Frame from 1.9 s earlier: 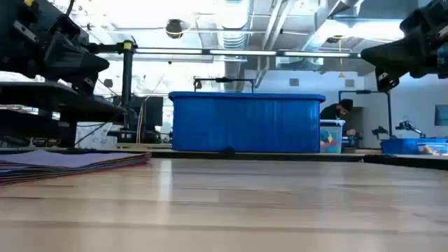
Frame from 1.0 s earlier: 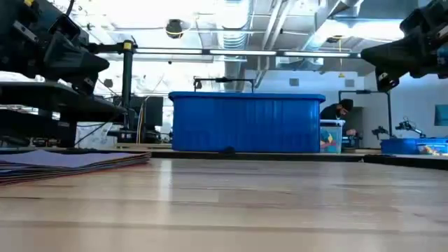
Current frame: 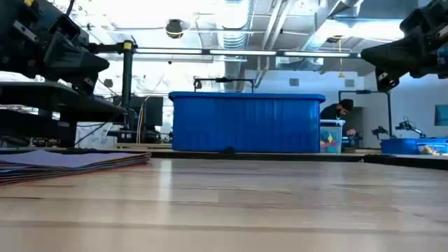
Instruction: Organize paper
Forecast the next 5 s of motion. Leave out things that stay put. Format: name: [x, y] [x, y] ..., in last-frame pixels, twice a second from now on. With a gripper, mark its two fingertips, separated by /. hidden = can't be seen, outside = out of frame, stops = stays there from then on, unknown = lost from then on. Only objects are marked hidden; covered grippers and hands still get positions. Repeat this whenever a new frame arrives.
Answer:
purple paper sheet: [66, 159] [66, 159] [66, 159] [66, 159] [73, 159] [79, 158] [79, 158] [100, 159] [130, 159] stops
yellow paper sheet: hidden hidden hidden hidden hidden [63, 160] [63, 160] [73, 159] [87, 159] stops
stack of colored paper: [59, 167] [59, 167] [59, 167] [59, 167] [59, 167] [59, 167] [59, 167] [67, 169] [77, 171] stops
left gripper: [108, 65]/[108, 63] [120, 40]/[120, 38] [132, 15]/[132, 13] [110, 77]/[112, 75] [115, 134]/[118, 133] [117, 147]/[120, 146] [101, 141]/[105, 140] [135, 159]/[139, 158] [140, 141]/[144, 140] [87, 119]/[91, 118] [65, 147]/[69, 146]
right gripper: [362, 52]/[362, 56] [362, 52]/[362, 56] [362, 52]/[362, 56] [360, 52]/[360, 56] [352, 62]/[352, 65] [343, 73]/[344, 75] [341, 79]/[342, 81] [341, 81]/[342, 84] [328, 75]/[329, 78] [275, 87]/[276, 90] [191, 128]/[194, 131]

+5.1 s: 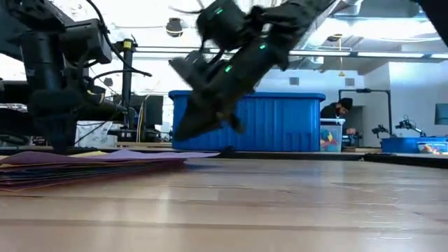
purple paper sheet: [129, 157] [189, 170] [351, 176] [357, 176] [354, 168] [371, 166] [373, 166] [367, 165] [360, 165] stops
right gripper: [174, 137]/[178, 139] [272, 167]/[275, 167] [269, 125]/[272, 125] [317, 172]/[322, 172] [318, 166]/[322, 166] [324, 143]/[328, 143] [357, 167]/[361, 167] [356, 166]/[360, 166] [352, 163]/[356, 163] [361, 164]/[365, 164] [367, 164]/[371, 164]

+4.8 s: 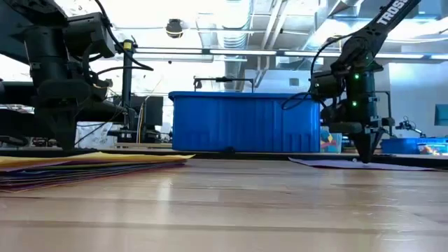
yellow paper sheet: [87, 159] [87, 159] [87, 159] [87, 159] [87, 159] [87, 159] [88, 160] [129, 164] [275, 170] [421, 176] [419, 176]
left gripper: [67, 149]/[71, 148] [67, 149]/[71, 148] [67, 150]/[71, 149] [76, 152]/[80, 151] [86, 155]/[91, 153] [96, 157]/[101, 156] [100, 155]/[105, 153] [93, 138]/[96, 137] [90, 141]/[94, 139] [87, 143]/[91, 141] [86, 143]/[90, 142]
right gripper: [364, 163]/[367, 163] [372, 166]/[377, 166] [370, 162]/[374, 162] [305, 153]/[311, 159] [224, 142]/[234, 156] [171, 139]/[181, 155] [170, 139]/[176, 150] [226, 119]/[228, 121] [337, 123]/[338, 125] [447, 128]/[447, 130] [447, 131]/[447, 134]

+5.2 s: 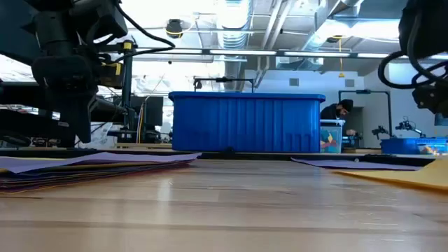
left gripper: [85, 143]/[89, 142] [85, 143]/[89, 142] [77, 145]/[81, 144] [81, 145]/[86, 143] [88, 144]/[92, 142] [98, 156]/[103, 154] [113, 159]/[118, 157] [99, 155]/[103, 153] [103, 157]/[107, 156] [110, 160]/[114, 159] [114, 159]/[119, 158]
right gripper: [447, 133]/[447, 136] [421, 134]/[439, 139] [444, 167]/[447, 168] [381, 145]/[384, 150] [303, 115]/[310, 124] [209, 135]/[221, 149] [182, 153]/[198, 165] [197, 147]/[202, 151] [199, 148]/[205, 156] [197, 153]/[204, 161] [198, 156]/[202, 160]

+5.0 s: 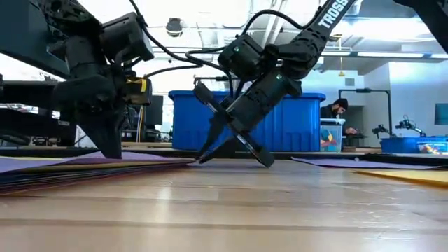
purple paper sheet: [87, 160] [122, 160] [319, 155] [333, 154] [347, 153] [361, 152] [364, 157] [367, 162] stops
left gripper: [115, 161]/[120, 160] [106, 133]/[110, 132] [89, 138]/[93, 137] [85, 138]/[89, 137] [81, 139]/[86, 137] [78, 139]/[82, 138] [78, 139]/[82, 138] [78, 139]/[82, 138] [81, 139]/[86, 137] stops
right gripper: [195, 159]/[199, 162] [237, 120]/[241, 122] [330, 122]/[333, 122] [336, 122]/[339, 122] [342, 122]/[345, 122] [348, 122]/[351, 122] [344, 123]/[353, 124] [338, 126]/[345, 127] [306, 157]/[311, 158] [305, 164]/[310, 164] [311, 165]/[315, 165]

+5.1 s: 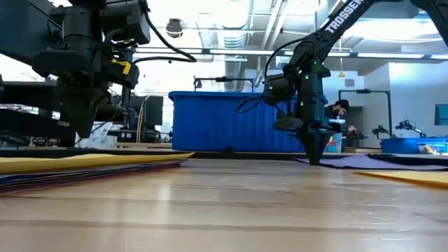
yellow paper sheet: [81, 162] [81, 162] [81, 162] [124, 161] [233, 161] [342, 160] [423, 165] [428, 168] [430, 170] [424, 175] [424, 175]
left gripper: [83, 139]/[87, 137] [90, 137]/[94, 136] [90, 150]/[95, 149] [91, 151]/[96, 149] [95, 131]/[100, 130] [99, 112]/[103, 111] [100, 108]/[104, 106] [100, 107]/[104, 106] [96, 108]/[99, 106] stops
right gripper: [312, 165]/[316, 165] [254, 137]/[258, 137] [209, 140]/[217, 149] [211, 130]/[220, 143] [283, 101]/[290, 109] [354, 72]/[360, 74] [447, 99]/[447, 101] [447, 107]/[447, 109] [447, 109]/[447, 111] [396, 99]/[402, 103] [317, 93]/[334, 106]

